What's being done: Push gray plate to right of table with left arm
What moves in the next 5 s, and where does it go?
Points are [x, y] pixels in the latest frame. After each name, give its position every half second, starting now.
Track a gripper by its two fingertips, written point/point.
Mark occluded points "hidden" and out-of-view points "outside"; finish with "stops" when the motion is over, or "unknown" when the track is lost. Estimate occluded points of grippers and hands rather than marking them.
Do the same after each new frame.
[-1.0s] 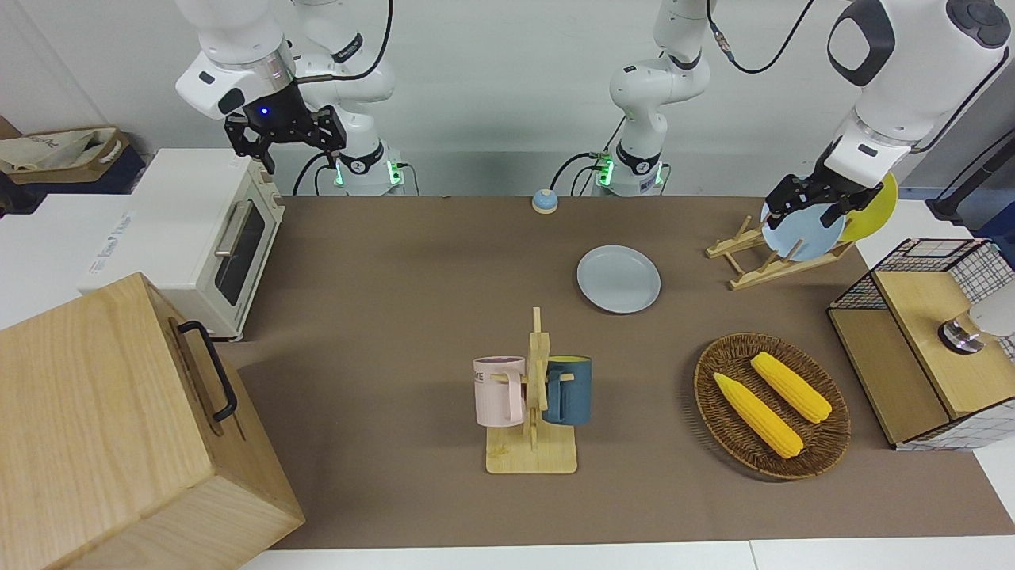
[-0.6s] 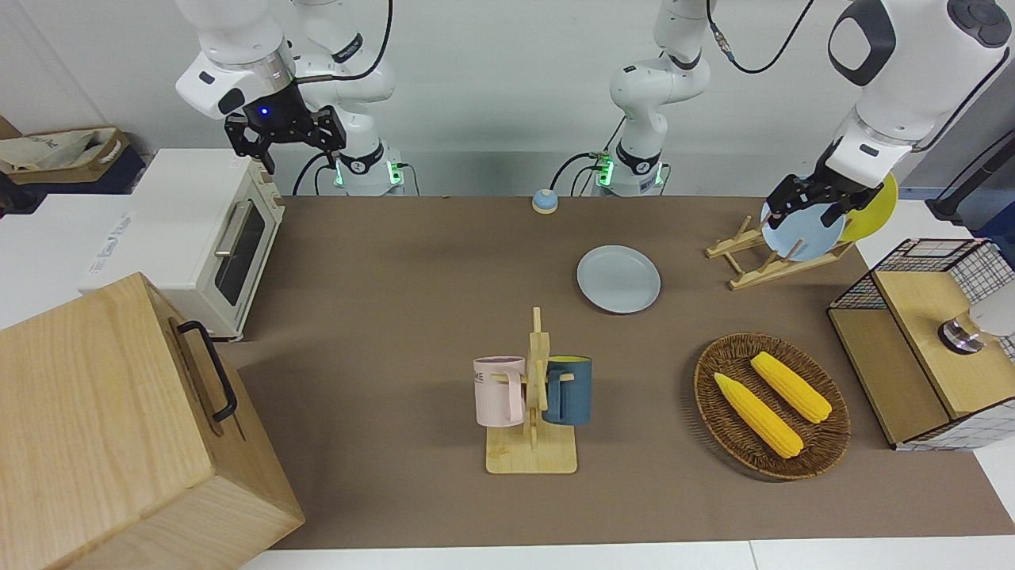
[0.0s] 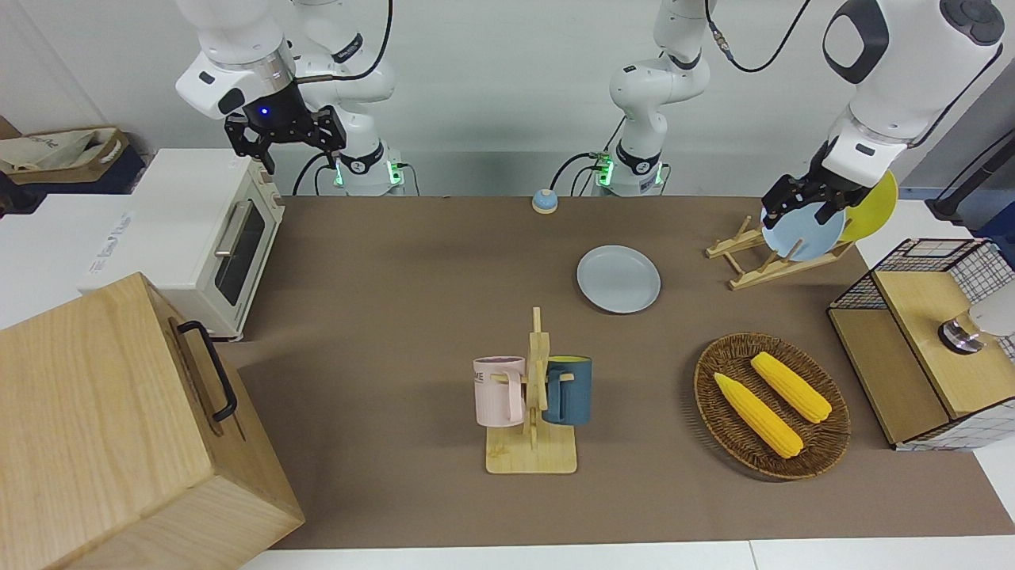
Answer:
gray plate: [619, 279] [619, 279] [619, 279] [619, 279] [619, 279] [619, 279] [619, 279] [620, 285] [597, 291] [564, 292] [531, 288]
right gripper: [768, 226]/[820, 223] [740, 234]/[789, 229] [703, 254]/[747, 248] [692, 261]/[735, 255] [647, 282]/[684, 274] [645, 283]/[674, 278] [650, 283]/[667, 280] [651, 282]/[656, 282] [627, 282]/[632, 282] [594, 283]/[600, 282] [560, 280]/[570, 276]

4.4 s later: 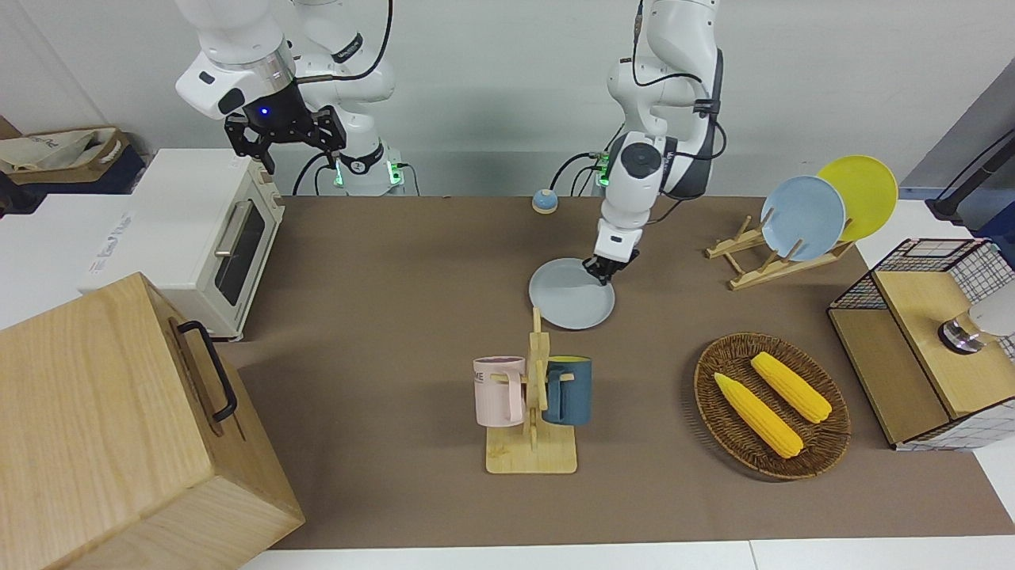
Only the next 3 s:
gray plate: [571, 293] [537, 289] [504, 285] [473, 282] stops
right gripper: [601, 283]/[606, 283] [566, 280]/[576, 277] [532, 277]/[545, 272] [503, 273]/[521, 265] [559, 266]/[586, 257] [615, 258]/[651, 248] [663, 252]/[707, 241]

